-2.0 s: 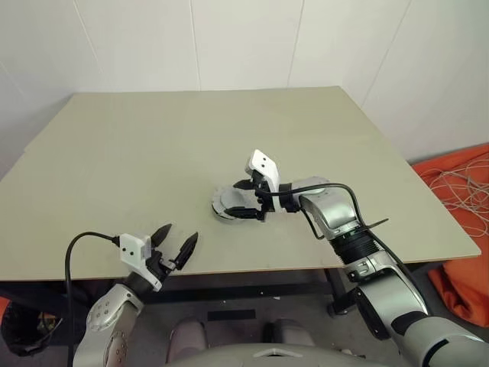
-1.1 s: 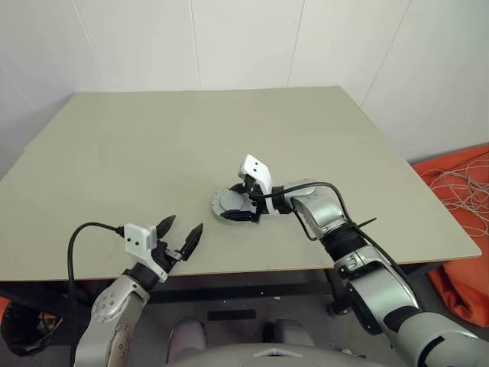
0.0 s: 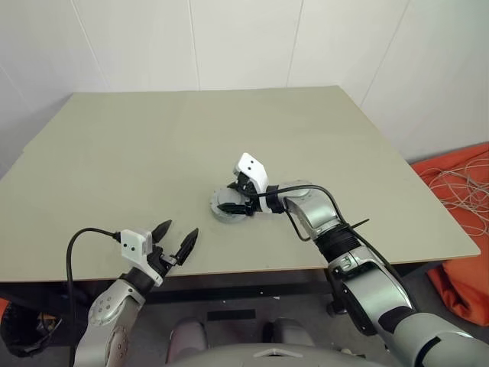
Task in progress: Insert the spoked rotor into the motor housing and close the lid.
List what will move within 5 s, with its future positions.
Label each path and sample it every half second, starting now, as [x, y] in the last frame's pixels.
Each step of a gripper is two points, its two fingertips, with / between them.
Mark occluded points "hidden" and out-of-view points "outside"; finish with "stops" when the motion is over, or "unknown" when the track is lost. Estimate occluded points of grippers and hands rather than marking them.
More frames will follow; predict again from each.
left gripper: [171, 220]/[198, 228] [172, 218]/[199, 226] [184, 204]/[200, 209] [194, 188]/[199, 190] [207, 182]/[209, 183] [217, 184]/[218, 186] [219, 188]/[220, 189] [220, 189]/[222, 190] [222, 188]/[223, 190] [223, 189]/[224, 190] [226, 188]/[227, 190]
right gripper: [217, 206]/[227, 187] [217, 206]/[226, 187] [216, 207]/[226, 187] [215, 207]/[225, 187] [215, 207]/[225, 187] [214, 207]/[224, 187] [215, 207]/[225, 186] [216, 207]/[228, 185] [219, 201]/[232, 179] [233, 191]/[248, 173] [255, 201]/[271, 193]

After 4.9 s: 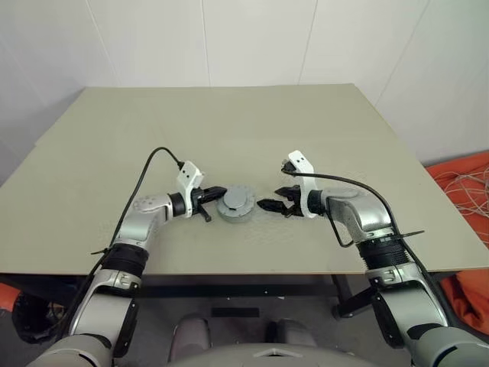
gray round lid: [235, 200] [237, 200] [237, 200] [237, 200] [235, 200] [235, 200] [233, 200] [231, 202] [229, 196] [224, 176] [218, 170]
gray motor housing: [235, 206] [237, 206] [237, 206] [237, 206] [235, 206] [234, 205] [232, 205] [231, 206] [229, 200] [224, 180] [218, 175]
left gripper: [225, 188]/[227, 190] [227, 187]/[228, 190] [227, 187]/[229, 189] [228, 187]/[229, 189] [228, 187]/[229, 189] [225, 187]/[227, 188] [225, 185]/[226, 187] [222, 176]/[223, 178] [203, 155]/[205, 158] [201, 197]/[204, 202] [192, 179]/[200, 196]
right gripper: [257, 203]/[274, 192] [250, 193]/[258, 195] [246, 193]/[257, 200] [242, 194]/[255, 206] [235, 194]/[251, 211] [240, 196]/[248, 208] [239, 199]/[246, 208] [239, 201]/[245, 209] [237, 194]/[244, 203] [233, 175]/[239, 184] [229, 169]/[235, 178]

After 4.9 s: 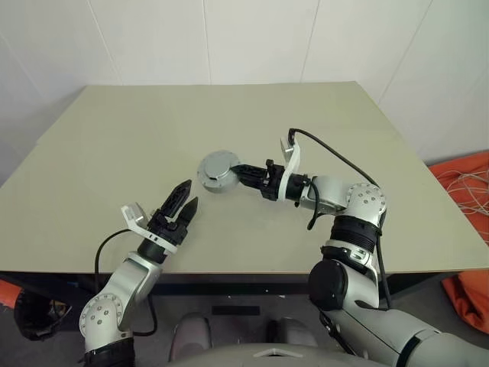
gray round lid: [219, 170] [214, 173] [205, 178] [197, 182] [181, 177] [149, 182] [140, 190] [138, 195] [137, 198] [134, 204] [140, 200]
gray motor housing: [219, 174] [214, 178] [206, 183] [197, 187] [183, 181] [151, 186] [143, 193] [140, 198] [139, 201] [136, 208] [142, 204]
left gripper: [190, 180]/[198, 196] [197, 177]/[206, 195] [197, 175]/[203, 192] [197, 173]/[201, 189] [184, 165]/[186, 181] [150, 170]/[152, 185] [140, 178]/[143, 192] [139, 183]/[141, 197] [134, 180]/[138, 200] [123, 199]/[128, 220] [154, 194]/[152, 211]
right gripper: [230, 168]/[236, 177] [224, 173]/[231, 182] [225, 171]/[231, 183] [226, 168]/[232, 183] [232, 168]/[243, 186] [228, 171]/[236, 178] [231, 181]/[240, 182] [231, 188]/[243, 187] [229, 189]/[242, 188] [228, 190]/[241, 188] [232, 192]/[248, 186]

